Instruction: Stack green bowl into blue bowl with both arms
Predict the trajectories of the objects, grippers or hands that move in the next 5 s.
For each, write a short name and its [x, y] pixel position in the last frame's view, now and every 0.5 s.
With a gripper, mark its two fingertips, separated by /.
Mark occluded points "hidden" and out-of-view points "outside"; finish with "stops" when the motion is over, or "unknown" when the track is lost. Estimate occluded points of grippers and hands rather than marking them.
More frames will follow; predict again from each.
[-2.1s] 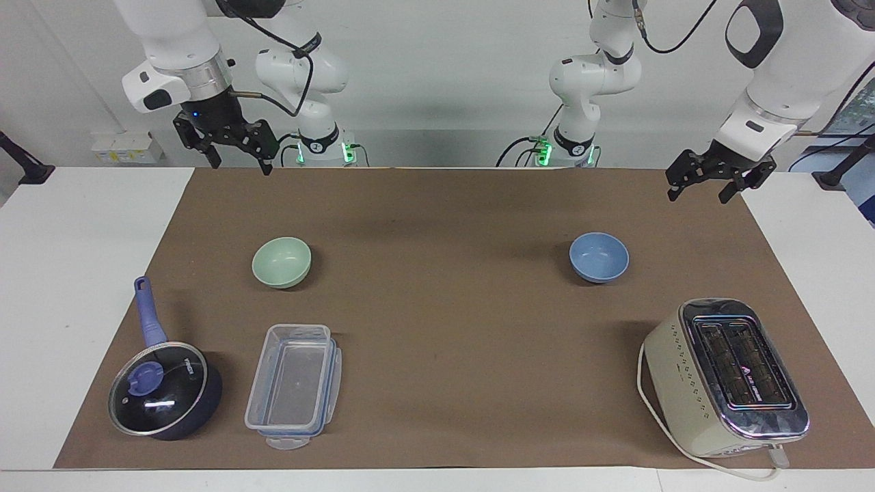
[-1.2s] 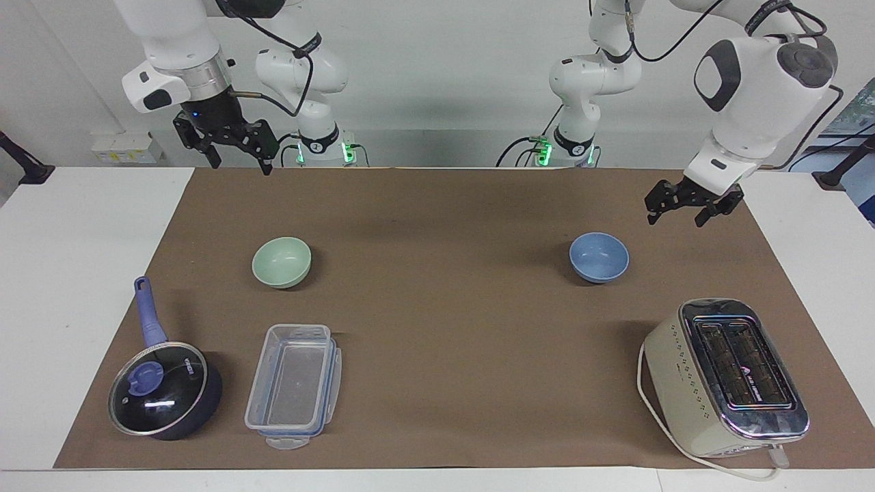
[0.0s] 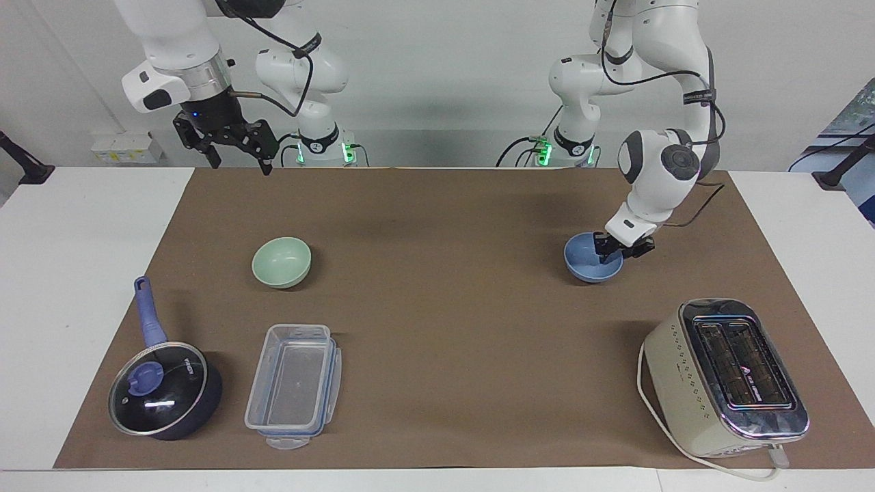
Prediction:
blue bowl: [593, 257] [581, 254] [511, 239] [454, 226] [457, 234] stops
green bowl: [282, 262] [282, 262] [282, 262] [282, 262] [282, 262] [282, 262] [282, 262] [282, 262] [282, 262] [283, 261] [295, 249]
robot's left gripper: [604, 261]/[621, 262] [606, 260]/[609, 260] [536, 249]/[538, 249] [474, 235]/[480, 236] [487, 246]/[521, 249] [575, 250]/[615, 252] [644, 223]/[690, 224] [649, 209]/[697, 210] stops
robot's right gripper: [218, 164]/[266, 171] [218, 164]/[266, 171] [217, 164]/[265, 171] [215, 164]/[263, 171] [214, 166]/[262, 173] [214, 189]/[260, 194] [217, 227]/[259, 230] [236, 250]/[273, 253] [243, 259]/[274, 261] [257, 261]/[264, 262] [262, 253]/[264, 253]

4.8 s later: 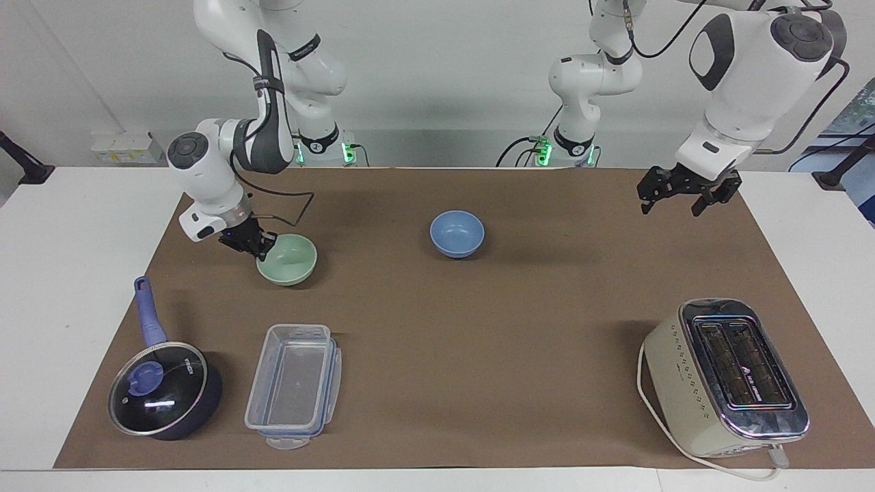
green bowl: [287, 260] [311, 226] [391, 211] [441, 210] [457, 218] [458, 223] stops
robot's right gripper: [260, 258]/[262, 258] [284, 226]/[286, 226] [360, 204]/[362, 203] [423, 211]/[425, 211] [431, 220]/[433, 220] [431, 225]/[433, 224] [429, 226]/[435, 226] [420, 224]/[446, 222] [354, 204]/[394, 205] [262, 174]/[309, 178] [231, 157]/[282, 165]

